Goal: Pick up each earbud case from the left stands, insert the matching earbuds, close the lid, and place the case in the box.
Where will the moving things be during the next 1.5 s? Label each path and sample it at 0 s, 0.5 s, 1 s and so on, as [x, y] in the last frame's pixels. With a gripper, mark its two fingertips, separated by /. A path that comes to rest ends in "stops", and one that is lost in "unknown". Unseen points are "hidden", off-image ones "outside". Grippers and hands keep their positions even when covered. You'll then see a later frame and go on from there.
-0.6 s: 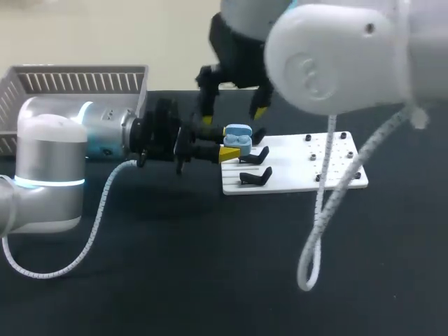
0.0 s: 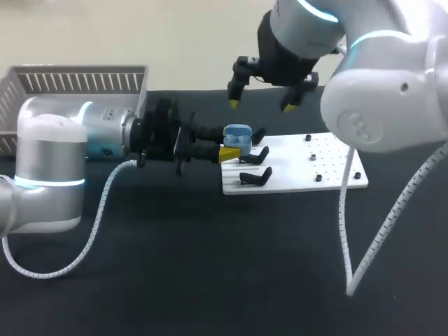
robot's right gripper: [236, 106]/[281, 110] [241, 122]/[285, 126] [240, 125]/[284, 128] [260, 113]/[304, 117]

